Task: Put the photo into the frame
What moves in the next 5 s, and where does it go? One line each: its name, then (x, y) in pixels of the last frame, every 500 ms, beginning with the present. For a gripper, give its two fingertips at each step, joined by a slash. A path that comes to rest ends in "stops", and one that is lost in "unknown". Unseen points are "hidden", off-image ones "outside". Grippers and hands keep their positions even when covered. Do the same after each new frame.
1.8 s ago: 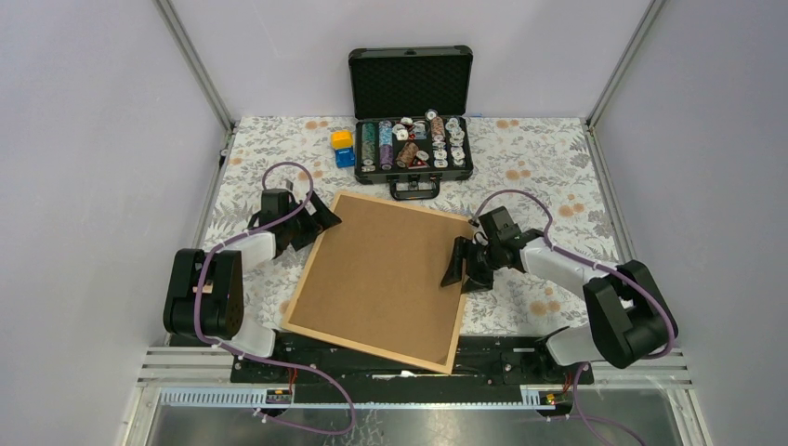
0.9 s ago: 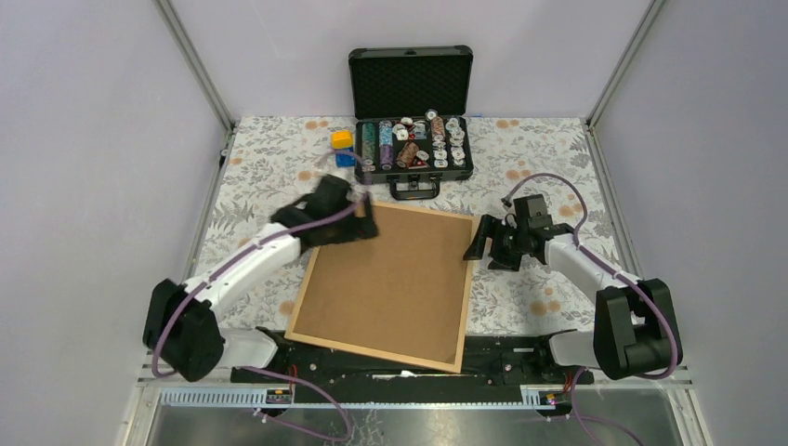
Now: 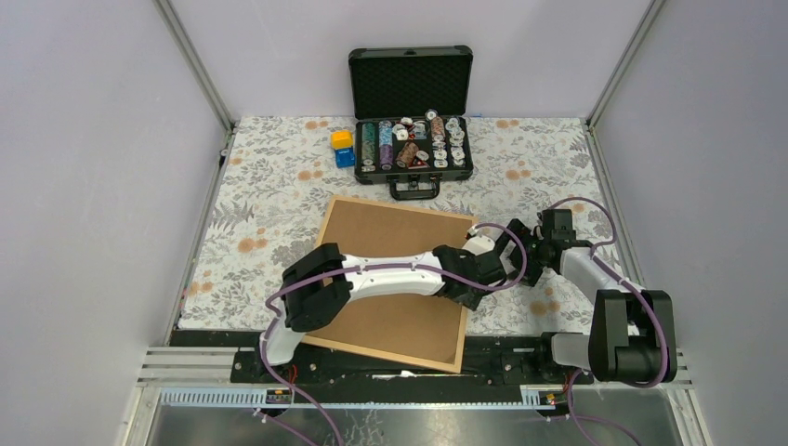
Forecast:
wooden picture frame: (389, 276) (388, 275) (378, 271) (378, 271) (378, 271) (378, 271) (378, 271) (378, 270) (377, 268) (372, 266) (391, 270)
brown backing board: (389, 276) (388, 275) (378, 271) (378, 271) (378, 271) (378, 271) (378, 271) (378, 270) (376, 266) (368, 257) (380, 251)
robot's left gripper: (440, 283)/(468, 297) (444, 280)/(462, 289) (432, 271)/(443, 276) (409, 268)/(441, 274) (293, 234)/(321, 217) (296, 261)/(318, 239) (301, 254)/(322, 233) (303, 252)/(324, 231) (304, 247)/(325, 227) (299, 241)/(321, 222) (317, 249)/(338, 230)
robot's right gripper: (484, 255)/(506, 276) (486, 256)/(508, 277) (462, 262)/(486, 279) (459, 265)/(479, 278) (447, 267)/(458, 276) (451, 274)/(465, 283) (450, 259)/(462, 266) (444, 260)/(454, 268) (442, 255)/(451, 265) (438, 241)/(441, 252) (432, 208)/(431, 216)

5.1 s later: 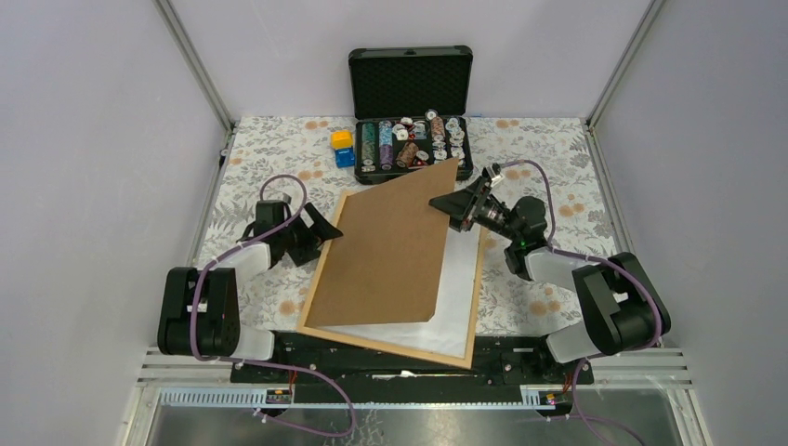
robot's left gripper: (322, 253)/(342, 234) (299, 242)/(326, 224) (410, 223)/(447, 237) (437, 262)/(472, 282) (438, 262)/(458, 275) (441, 262)/(446, 266) (436, 259)/(441, 262) (430, 253)/(435, 255) (429, 252)/(434, 254) (428, 252)/(433, 253) (423, 249)/(428, 251)
robot's right gripper: (430, 201)/(428, 209) (428, 198)/(434, 210) (427, 199)/(435, 212) (429, 198)/(437, 213) (430, 200)/(439, 215) (429, 193)/(444, 217) (512, 172)/(533, 200) (459, 265)/(484, 274) (463, 282)/(480, 287) (464, 280)/(476, 283) (467, 281)/(475, 283)

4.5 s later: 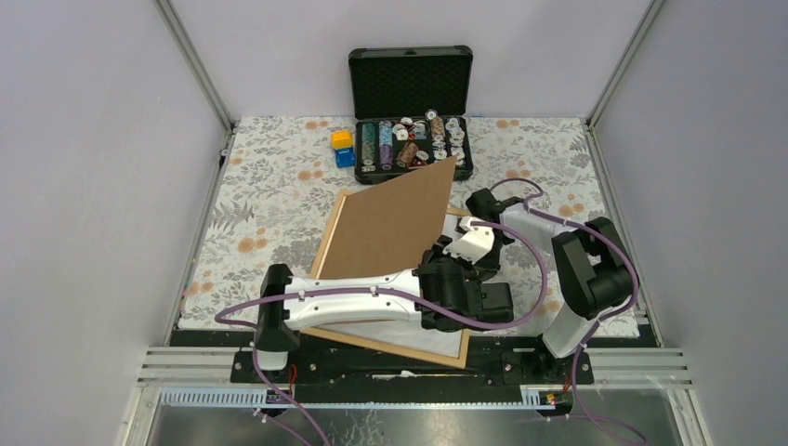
robot's left gripper: (428, 251)/(433, 253) (423, 249)/(428, 251) (424, 249)/(429, 250) (424, 249)/(429, 250) (424, 250)/(429, 252) (424, 250)/(429, 252) (425, 250)/(429, 252) (424, 253)/(429, 255) (426, 255)/(431, 257) (420, 258)/(454, 272) (380, 225)/(419, 232)
robot's right gripper: (464, 280)/(476, 283) (467, 281)/(475, 283) (469, 281)/(475, 283) (467, 265)/(487, 269) (472, 249)/(484, 252) (475, 244)/(480, 245) (467, 242)/(485, 247) (497, 215)/(520, 235) (465, 179)/(480, 200) (435, 210)/(448, 223) (435, 232)/(448, 245)

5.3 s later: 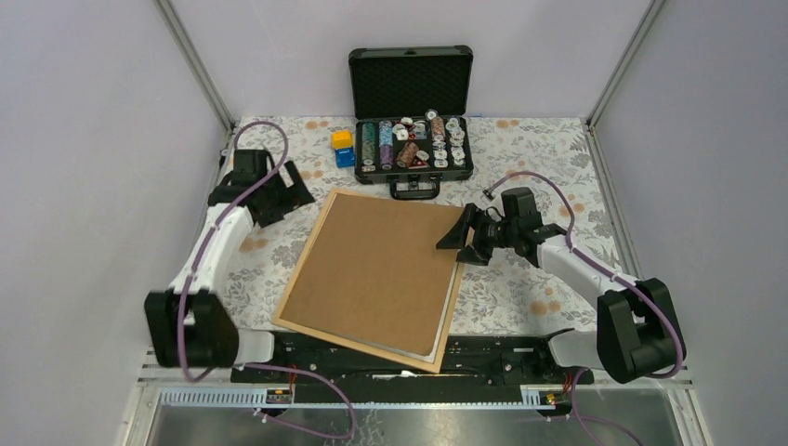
robot's left gripper: (284, 215)/(314, 199) (291, 251)/(314, 231) (293, 248)/(315, 228) (299, 243)/(319, 223) (300, 243)/(320, 222) (304, 241)/(323, 220) stops
robot's right gripper: (436, 246)/(451, 258) (438, 259)/(458, 271) (452, 259)/(479, 267) (444, 257)/(462, 264) (442, 262)/(459, 269) (435, 255)/(450, 265) (432, 258)/(448, 268) (426, 268)/(449, 268) (421, 271)/(448, 267) (424, 244)/(456, 244) (420, 260)/(449, 261)

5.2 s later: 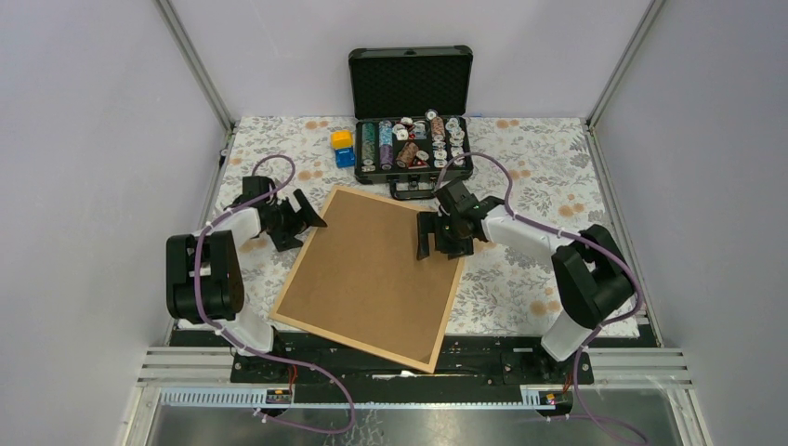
wooden picture frame: (379, 270) (379, 270) (379, 270) (379, 270) (379, 270) (379, 270) (376, 271) (367, 275) (367, 275) (357, 275) (317, 244)
brown backing board: (379, 270) (379, 270) (379, 270) (379, 270) (379, 270) (379, 270) (376, 271) (367, 275) (367, 275) (357, 275) (317, 244)
robot's left gripper: (302, 243)/(325, 225) (303, 263)/(331, 243) (282, 251)/(304, 227) (284, 250)/(306, 227) (323, 311)/(352, 289) (346, 339)/(377, 320) (328, 313)/(352, 286) (300, 288)/(325, 264) (270, 244)/(292, 219) (283, 250)/(304, 226) (273, 188)/(289, 166)
robot's right gripper: (417, 257)/(447, 257) (416, 211)/(446, 211) (348, 218)/(370, 221) (328, 216)/(349, 222) (394, 188)/(416, 194) (420, 200)/(443, 207) (416, 205)/(437, 212) (401, 207)/(424, 211) (422, 246)/(450, 248) (413, 266)/(439, 272) (351, 270)/(375, 279)

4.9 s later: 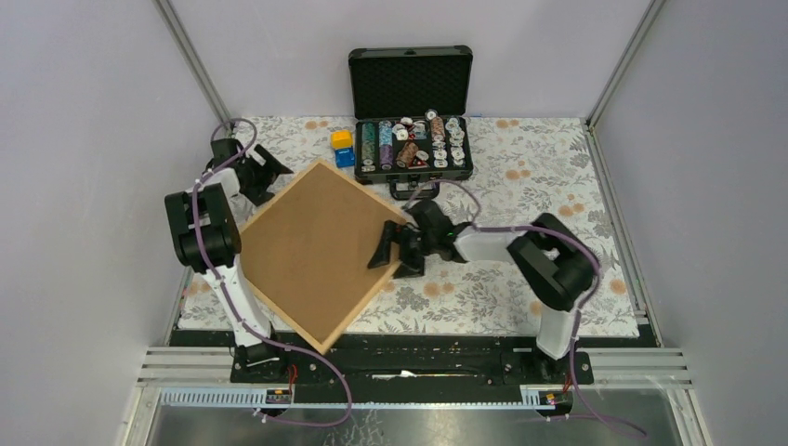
wooden picture frame: (320, 245) (297, 239) (297, 239) (293, 246) (290, 253) stops
brown backing board: (320, 245) (297, 239) (297, 239) (293, 246) (290, 253) stops
robot's left gripper: (277, 195)/(293, 172) (275, 186)/(297, 167) (230, 243)/(256, 217) (228, 283)/(243, 252) (237, 259)/(255, 231) (245, 250)/(265, 225) (213, 265)/(231, 236) (200, 271)/(219, 243) (210, 261)/(229, 234) stops
robot's right gripper: (367, 267)/(391, 276) (341, 274)/(365, 273) (367, 222)/(391, 224) (357, 220)/(380, 223) (353, 288)/(375, 289) (384, 254)/(398, 259) (366, 253)/(384, 258) (361, 252)/(376, 256) (356, 254)/(369, 259) (377, 264)/(388, 267) (369, 264)/(380, 265)

